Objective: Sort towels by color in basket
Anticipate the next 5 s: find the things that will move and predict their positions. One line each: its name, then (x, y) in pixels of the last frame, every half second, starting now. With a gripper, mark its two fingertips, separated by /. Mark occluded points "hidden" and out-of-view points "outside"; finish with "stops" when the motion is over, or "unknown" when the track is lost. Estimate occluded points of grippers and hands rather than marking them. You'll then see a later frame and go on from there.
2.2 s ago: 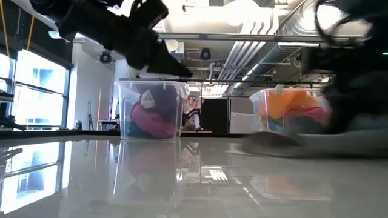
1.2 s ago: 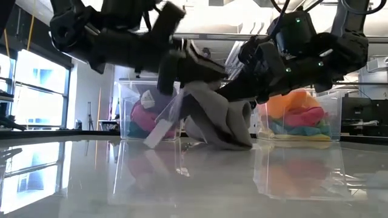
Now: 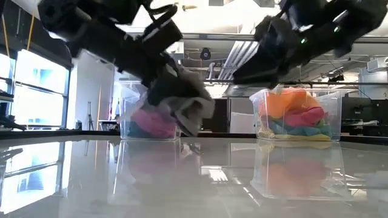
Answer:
gray towel: (179, 102) (149, 35) (152, 74) (151, 81) (150, 84) (149, 90) (148, 95) (148, 97) stops
robot's left gripper: (197, 92)/(197, 93) (159, 24)/(160, 24) (165, 74)/(168, 74) (164, 65)/(170, 64) (160, 80)/(164, 80) (170, 96)/(173, 96) (151, 67)/(153, 67) (156, 104)/(156, 104) (162, 78)/(162, 78) (168, 49)/(168, 49) (149, 33)/(149, 33)
robot's right gripper: (232, 79)/(232, 85) (243, 85)/(245, 88) (235, 110)/(237, 112) (234, 110)/(236, 112) (234, 110)/(236, 112) (234, 110)/(236, 112) (234, 109)/(236, 112) (233, 108)/(235, 110) (238, 112)/(242, 113) (278, 95)/(278, 98) (308, 75)/(302, 83)

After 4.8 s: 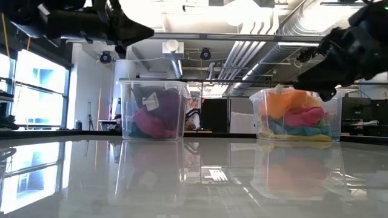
robot's left gripper: (154, 33)/(154, 33) (130, 35)/(130, 35) (108, 22)/(108, 22) (107, 43)/(107, 43) (97, 45)/(97, 45) (96, 49)/(96, 49) stops
robot's right gripper: (296, 80)/(293, 87) (315, 52)/(306, 59) (304, 62)/(299, 69) (310, 59)/(304, 68) (320, 39)/(310, 47) (307, 48)/(301, 55) (306, 55)/(300, 62) stops

